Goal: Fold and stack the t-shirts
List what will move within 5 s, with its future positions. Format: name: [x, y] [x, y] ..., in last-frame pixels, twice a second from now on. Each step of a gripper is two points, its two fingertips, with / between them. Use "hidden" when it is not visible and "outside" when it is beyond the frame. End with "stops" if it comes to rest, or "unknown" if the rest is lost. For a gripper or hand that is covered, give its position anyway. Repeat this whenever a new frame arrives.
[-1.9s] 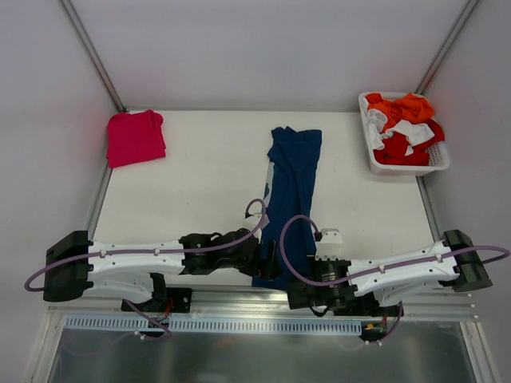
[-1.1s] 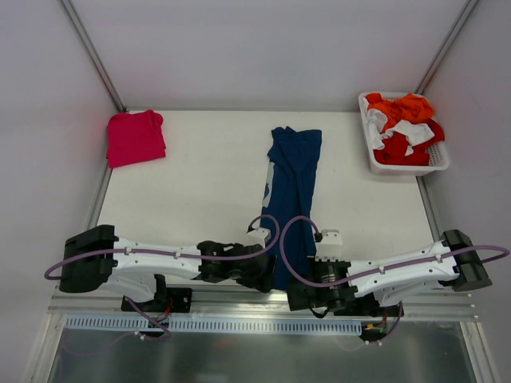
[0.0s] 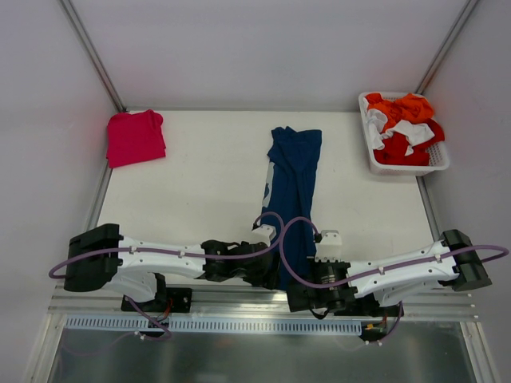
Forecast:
robot's left gripper: [259, 274]/[280, 282] [268, 281]/[269, 281] [285, 279]/[286, 279] [299, 286]/[300, 287] [308, 301]/[308, 302] [306, 297]/[315, 304] [294, 282]/[315, 301] [283, 274]/[302, 296] [246, 230]/[269, 248] [221, 232]/[248, 242] [222, 243]/[250, 248]
robot's right gripper: [319, 275]/[319, 275] [319, 275]/[319, 275] [319, 275]/[319, 275] [319, 275]/[319, 275] [320, 276]/[320, 276] [325, 276]/[325, 276] [326, 278]/[326, 278] [310, 275]/[310, 275] [302, 272]/[302, 272] [271, 280]/[288, 274] [281, 281]/[311, 274]

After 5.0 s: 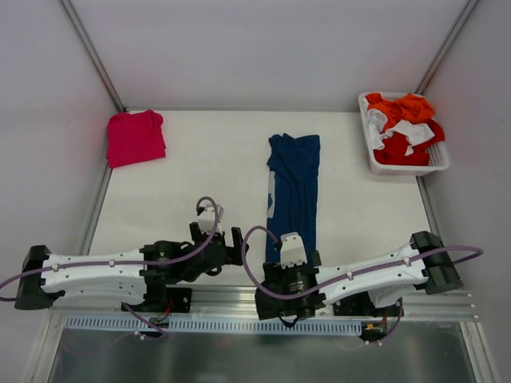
navy blue t-shirt with white print: [292, 217] [292, 217] [292, 217] [292, 217] [292, 217] [292, 217] [292, 217] [292, 217] [292, 217] [293, 209] [293, 199]
robot's left gripper: [220, 241]/[248, 246] [243, 265]/[262, 270] [265, 272]/[279, 277] [268, 285]/[280, 287] [268, 282]/[281, 285] [259, 284]/[274, 286] [263, 287]/[279, 290] [271, 293]/[283, 295] [274, 295]/[275, 295] [266, 262]/[267, 262] [272, 245]/[273, 245]
robot's right gripper: [280, 281]/[310, 274] [298, 283]/[325, 280] [297, 283]/[319, 281] [300, 289]/[322, 289] [298, 290]/[317, 290] [299, 290]/[315, 290] [299, 290]/[315, 290] [300, 290]/[307, 290] [302, 290]/[302, 290] [306, 275]/[306, 275] [312, 253]/[312, 253]

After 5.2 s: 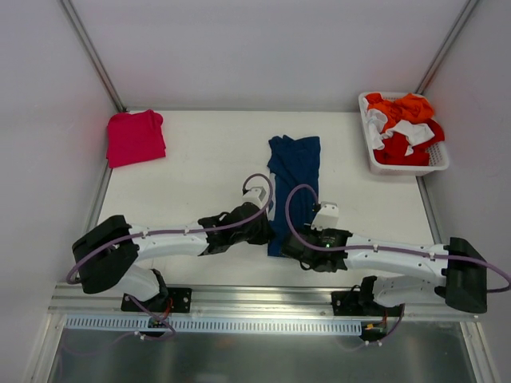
navy blue t-shirt with white print: [293, 197] [293, 191] [294, 187] stops
robot's left gripper: [274, 234]/[275, 234] [271, 210]/[272, 210] [274, 199]/[275, 199] [277, 198]/[280, 198] [259, 173]/[284, 174] [261, 206]/[275, 209] [262, 218]/[263, 218] [249, 220]/[250, 220] [241, 226]/[242, 226] [241, 227]/[242, 228] [262, 212]/[285, 216]
robot's right gripper: [313, 243]/[313, 243] [305, 217]/[305, 217] [305, 203]/[305, 203] [307, 201]/[314, 202] [306, 181]/[330, 182] [322, 209]/[322, 209] [306, 214]/[306, 214] [297, 205]/[297, 205] [300, 183]/[300, 183] [311, 181]/[311, 181] [309, 210]/[323, 210]

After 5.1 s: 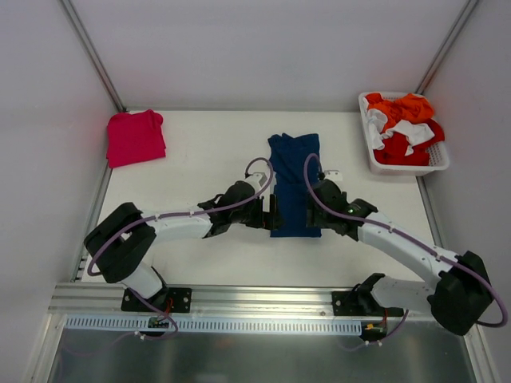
robot's left gripper: [262, 218]/[284, 222] [268, 228]/[287, 230] [273, 229]/[290, 231] [262, 235]/[280, 237] [268, 235]/[284, 236] [273, 237]/[285, 237] [273, 239]/[283, 239] [273, 235]/[287, 235] [272, 234]/[285, 234] [278, 233]/[279, 233] [275, 234]/[276, 234]
robot's right gripper: [311, 218]/[329, 218] [318, 235]/[337, 236] [313, 237]/[331, 242] [313, 232]/[332, 238] [309, 232]/[328, 237] [309, 229]/[317, 231] [308, 228]/[324, 231] [309, 229]/[327, 232] [308, 232]/[326, 235] [307, 230]/[325, 234] [309, 239]/[328, 243]

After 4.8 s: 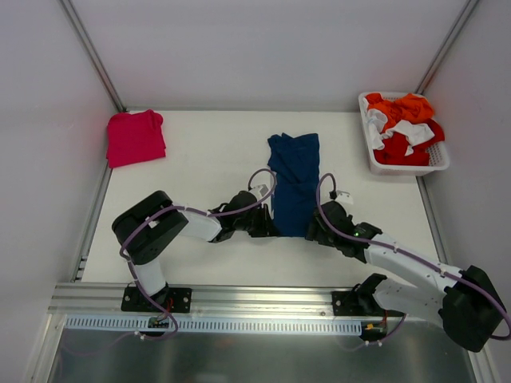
navy blue t-shirt with white print: [295, 186] [292, 187] [292, 187] [295, 190] [296, 191] [295, 194] [292, 197] [292, 194] [292, 185] [292, 179] [292, 177]
robot's left gripper: [278, 233]/[279, 233] [271, 235]/[272, 235] [271, 235]/[271, 235] [272, 236]/[272, 236] [269, 236]/[270, 236] [270, 232]/[271, 232] [265, 246]/[266, 246] [270, 224]/[271, 224] [270, 198]/[271, 199] [275, 168]/[275, 168] [274, 162]/[275, 162]
robot's right gripper: [308, 232]/[327, 236] [303, 234]/[322, 238] [303, 233]/[310, 234] [314, 238]/[314, 238] [314, 240]/[314, 240] [315, 234]/[315, 234] [312, 248]/[312, 248] [312, 226]/[313, 227] [314, 205]/[315, 205] [311, 177]/[312, 177] [309, 165]/[310, 165]

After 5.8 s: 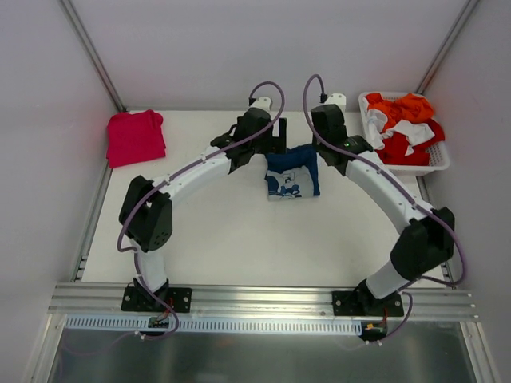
navy blue t-shirt with white print: [292, 173] [292, 173] [292, 174] [290, 180] [288, 212] [288, 237] stops
robot's left gripper: [259, 142]/[286, 144] [259, 173]/[285, 177] [268, 168]/[293, 172] [270, 184]/[289, 184] [260, 214]/[279, 213] [241, 226]/[266, 229] [245, 197]/[274, 204] [263, 216]/[285, 226] [263, 215]/[284, 222] [266, 216]/[287, 223] [257, 219]/[278, 225]
robot's right gripper: [320, 139]/[325, 139] [312, 174]/[312, 174] [302, 167]/[302, 167] [297, 182]/[297, 182] [287, 214]/[287, 214] [297, 233]/[301, 232] [299, 206]/[316, 205] [302, 217]/[308, 216] [299, 222]/[305, 222] [301, 224]/[306, 224] [300, 222]/[300, 222]

